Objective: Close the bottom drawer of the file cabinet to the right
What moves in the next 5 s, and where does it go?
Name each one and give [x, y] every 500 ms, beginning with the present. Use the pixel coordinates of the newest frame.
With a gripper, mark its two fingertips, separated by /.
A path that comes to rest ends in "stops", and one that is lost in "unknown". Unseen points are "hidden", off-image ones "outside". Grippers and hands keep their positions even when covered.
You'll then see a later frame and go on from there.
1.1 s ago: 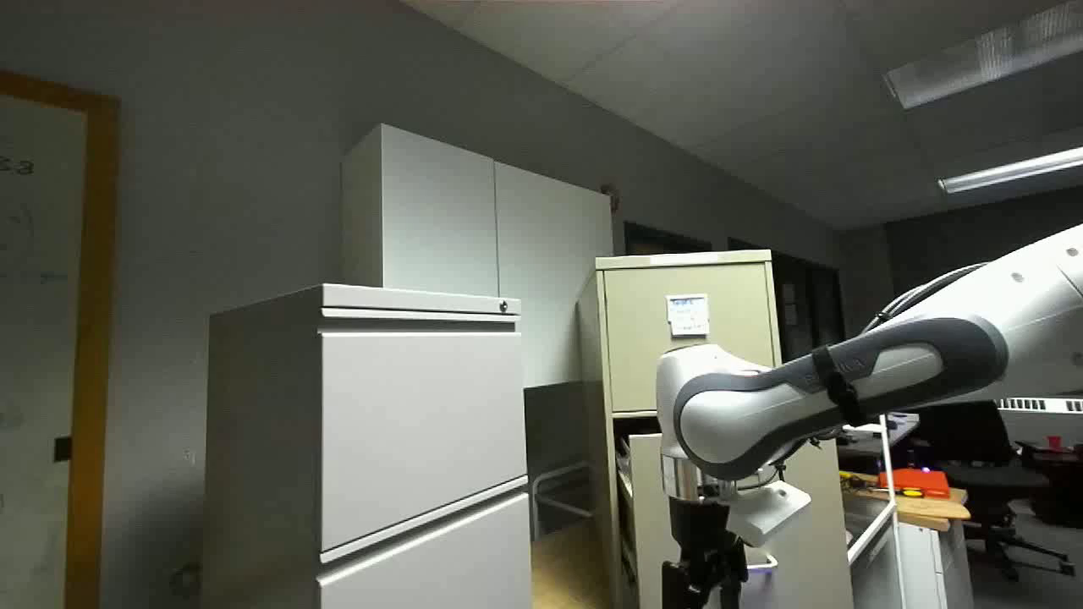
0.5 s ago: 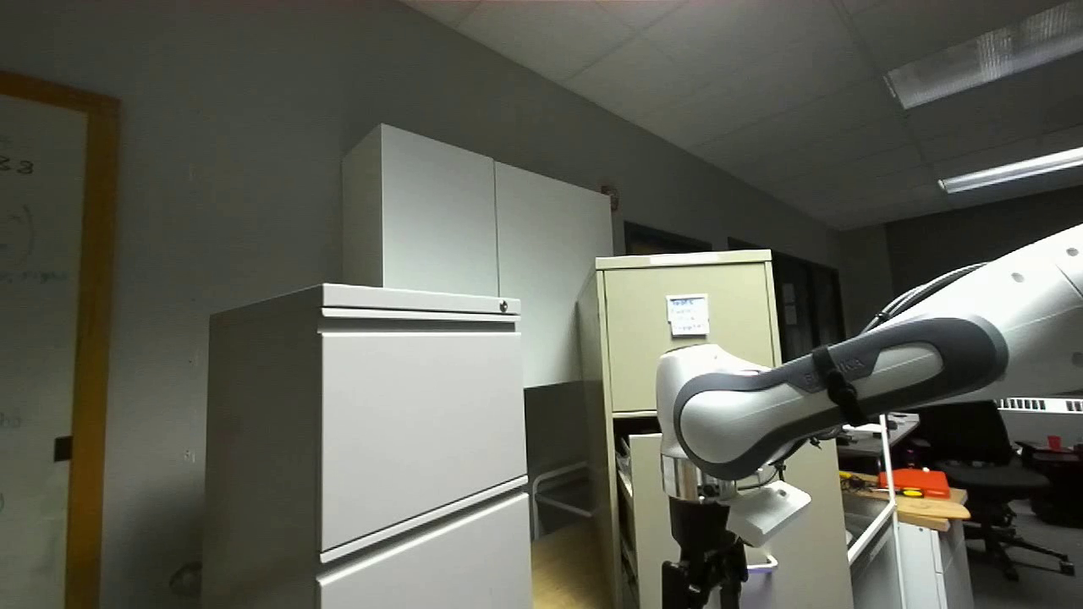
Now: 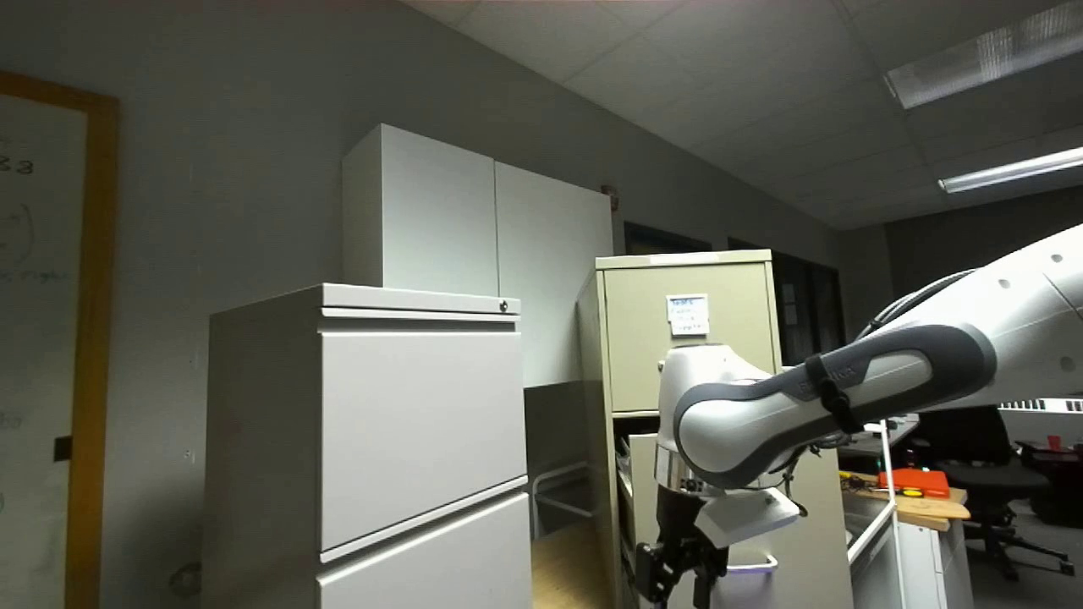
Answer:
beige file cabinet drawer: [731, 540] [731, 539] [731, 538] [720, 516] [715, 508] [708, 501] [704, 498] stops
gripper: [703, 607]/outside [675, 578]/[659, 577] [679, 543]/[678, 543] [663, 536]/[663, 535] [660, 527]/[659, 527] [655, 522]/[655, 522] [655, 519]/[655, 519] [666, 519]/[665, 519] [666, 507]/[666, 506] [662, 487]/[662, 486] [654, 483]/[654, 483]

